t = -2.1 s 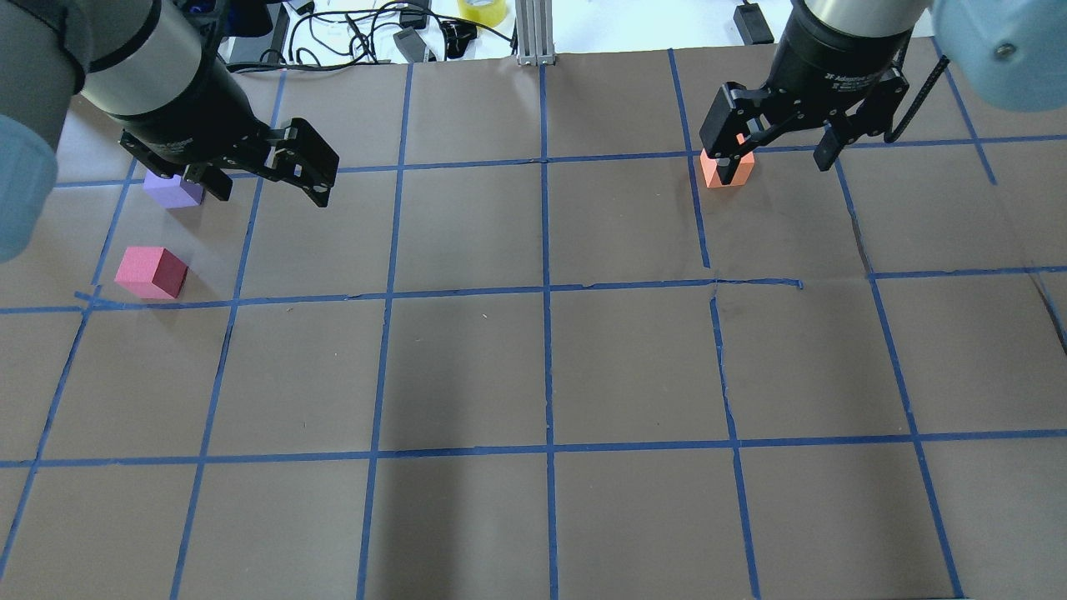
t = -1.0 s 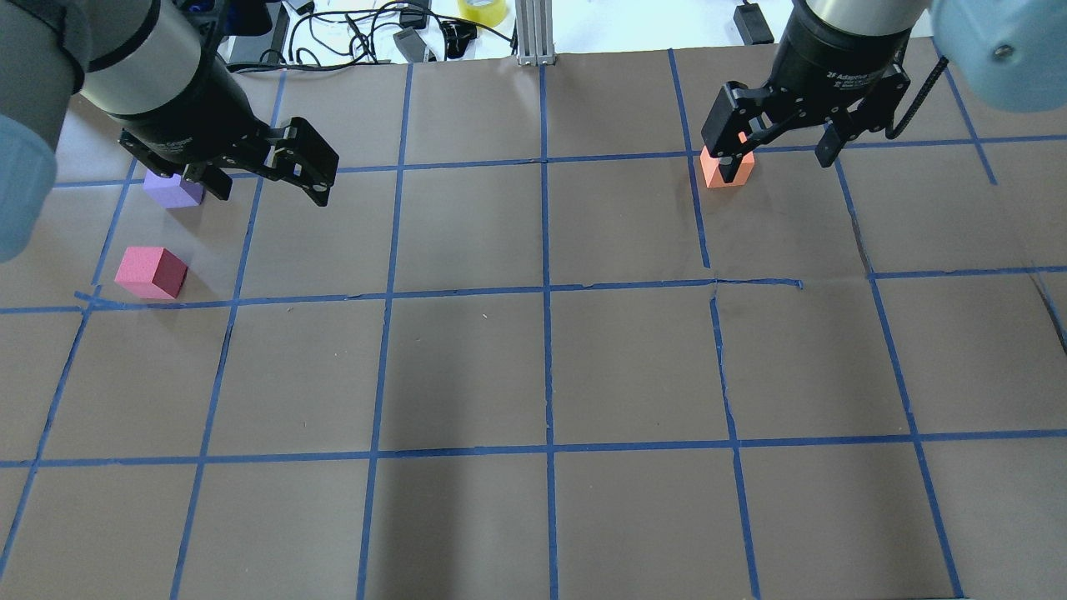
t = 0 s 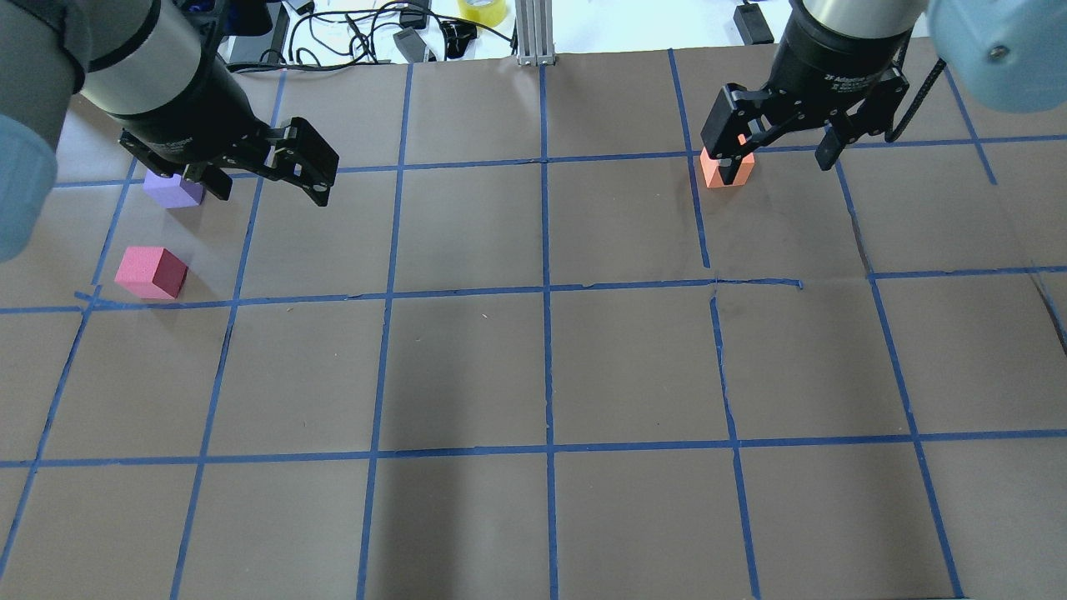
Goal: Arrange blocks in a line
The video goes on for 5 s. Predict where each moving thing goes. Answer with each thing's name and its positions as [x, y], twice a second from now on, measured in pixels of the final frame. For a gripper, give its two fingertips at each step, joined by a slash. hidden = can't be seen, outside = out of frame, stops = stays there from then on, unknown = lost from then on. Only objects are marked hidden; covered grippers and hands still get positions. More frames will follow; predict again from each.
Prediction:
orange block: [727, 162] [727, 162] [727, 162] [727, 162] [727, 162] [727, 162] [727, 162] [727, 161] [719, 155] [689, 144] [618, 156]
robot's right gripper: [730, 178]/[819, 166] [736, 191]/[824, 180] [736, 167]/[816, 158] [715, 139]/[781, 131] [712, 147]/[771, 136] [722, 150]/[779, 141] [711, 144]/[766, 138] [702, 153]/[754, 148] [714, 151]/[746, 146] [675, 132]/[708, 131] [597, 140]/[630, 142]

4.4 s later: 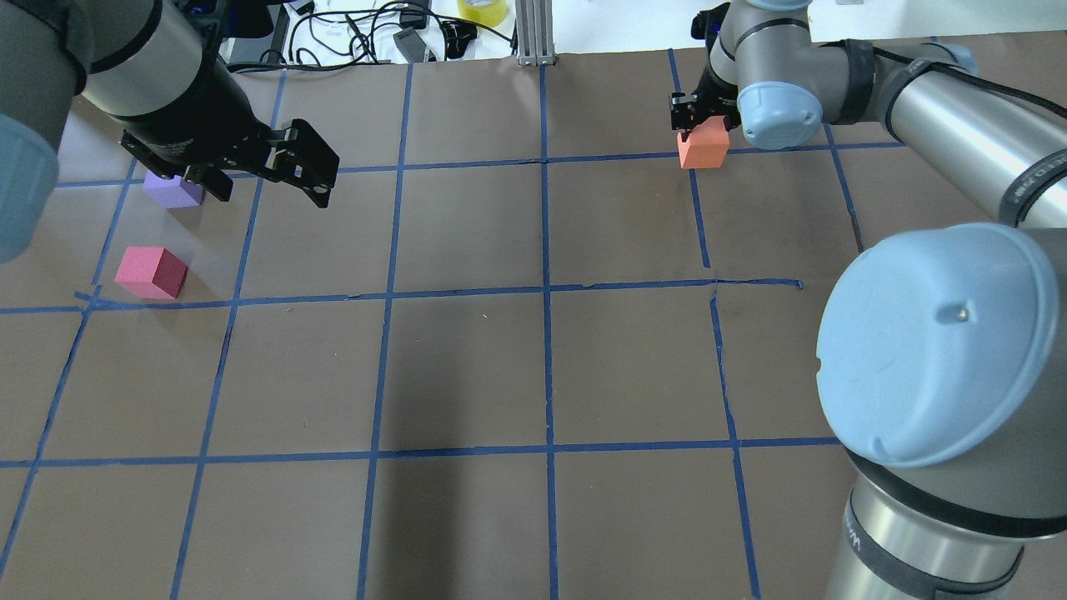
orange block: [704, 142] [633, 154] [565, 175] [532, 201] [526, 211] stops
robot's left gripper: [233, 193]/[323, 198] [233, 193]/[322, 198] [233, 197]/[323, 202] [234, 199]/[323, 204] [234, 199]/[323, 203] [233, 197]/[322, 202] [232, 199]/[321, 203] [240, 208]/[327, 212] [279, 188]/[359, 189] [403, 203]/[469, 201] [484, 220]/[540, 222]
robot's right gripper: [692, 134]/[725, 132] [612, 135]/[646, 137] [546, 168]/[578, 172] [521, 192]/[553, 194] [515, 202]/[546, 204] [514, 205]/[546, 206] [500, 200]/[556, 203] [528, 157]/[590, 161] [660, 103]/[737, 109] [709, 84]/[793, 88] [713, 122]/[799, 124]

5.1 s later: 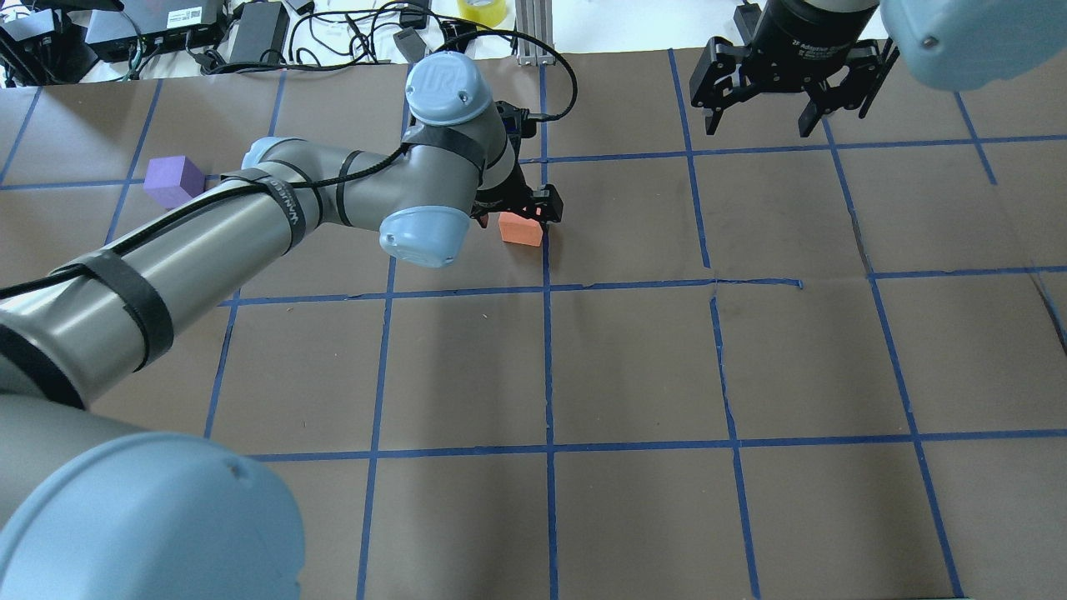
orange block: [523, 217] [525, 215] [527, 205] [420, 159] [286, 142] [167, 163] [146, 187] [137, 203] [147, 211] [156, 220] [161, 223]
robot's left gripper: [489, 223]/[545, 226] [503, 223]/[555, 228] [515, 209]/[549, 212] [427, 160]/[459, 161] [268, 137]/[302, 136] [136, 179]/[167, 179] [114, 203]/[144, 204] [123, 212]/[151, 212] [134, 221]/[162, 221] [142, 227]/[169, 225] [148, 232]/[175, 230]
robot's right gripper: [714, 130]/[800, 132] [719, 147]/[805, 146] [722, 162]/[808, 159] stops

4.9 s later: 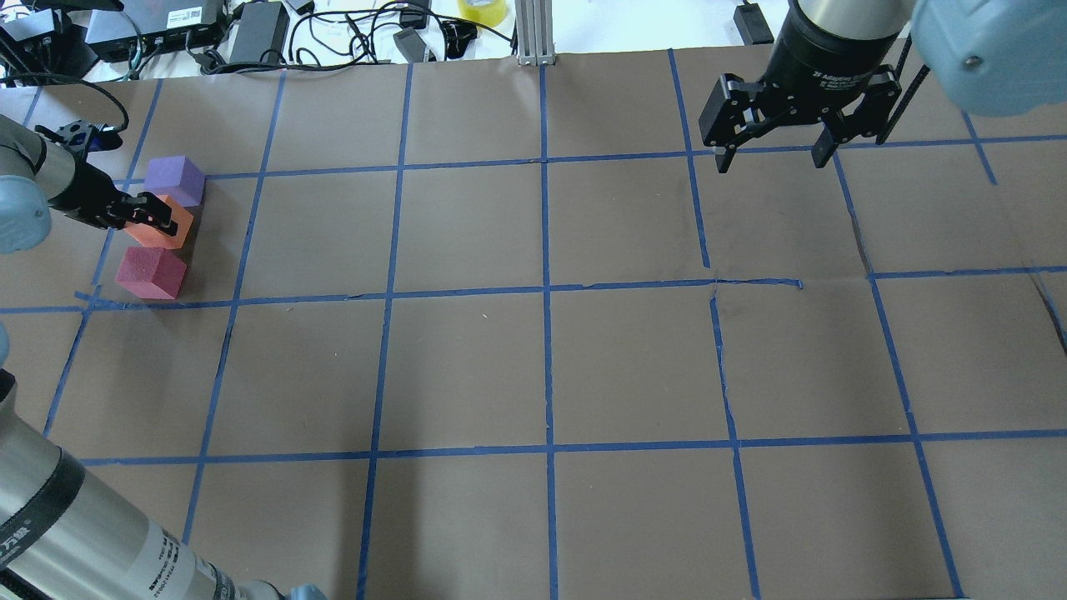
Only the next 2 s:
robot's left gripper: [147, 232]/[174, 230] [138, 234]/[181, 231] [123, 209]/[175, 210] [201, 155]/[267, 158] [322, 155]/[398, 160]

